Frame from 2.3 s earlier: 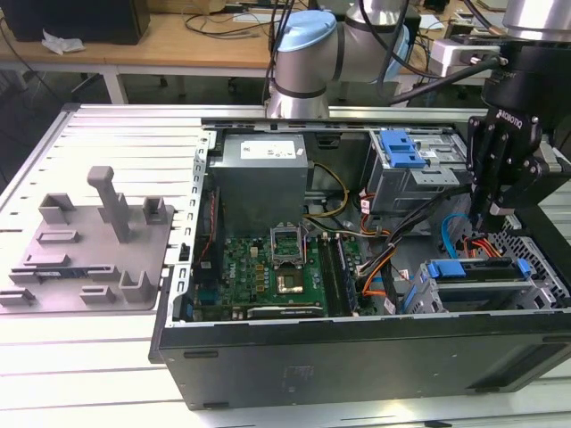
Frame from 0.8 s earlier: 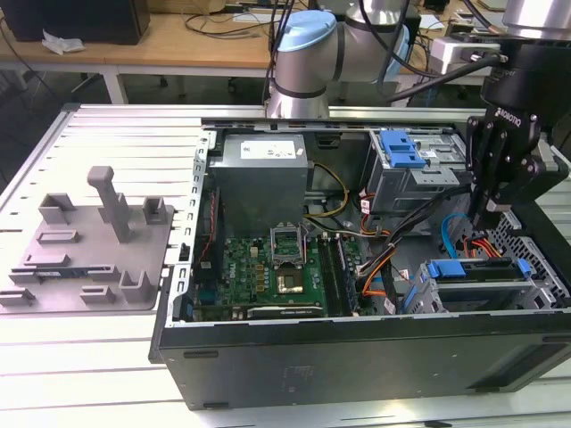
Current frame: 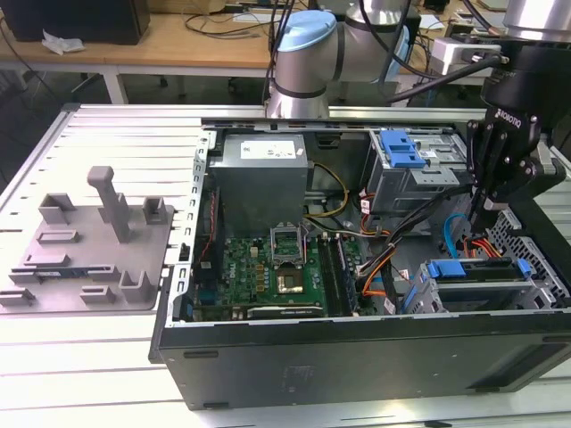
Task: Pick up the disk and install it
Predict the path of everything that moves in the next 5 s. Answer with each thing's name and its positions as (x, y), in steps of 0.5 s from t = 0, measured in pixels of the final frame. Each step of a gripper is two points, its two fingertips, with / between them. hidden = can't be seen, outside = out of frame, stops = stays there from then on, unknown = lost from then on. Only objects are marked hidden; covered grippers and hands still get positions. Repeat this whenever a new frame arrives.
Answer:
blue SATA cable with black connector: (459, 229) (459, 230) (459, 230) (459, 231) (459, 232) (460, 234) (460, 236) (461, 239) stops
gripper: (480, 220)/(483, 223) (480, 220)/(483, 223) (478, 219)/(480, 223) (477, 218)/(479, 222) (481, 224)/(483, 228) (484, 228)/(487, 232) (488, 234)/(490, 238) (486, 245)/(488, 249) stops

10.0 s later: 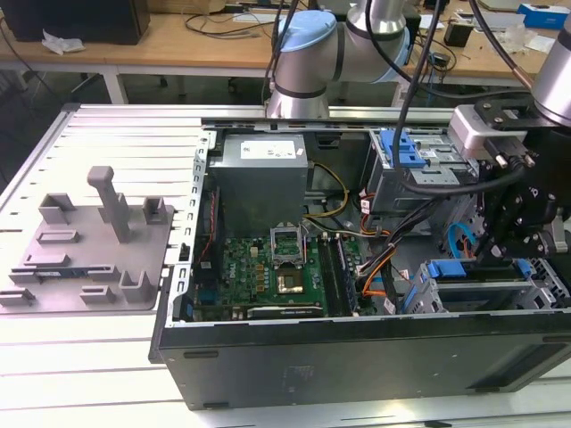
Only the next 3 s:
gripper: (487, 255)/(490, 259) (485, 256)/(487, 261) (481, 257)/(484, 262) (484, 245)/(492, 259) (489, 234)/(497, 248) (497, 230)/(499, 231) (498, 229)/(498, 229)

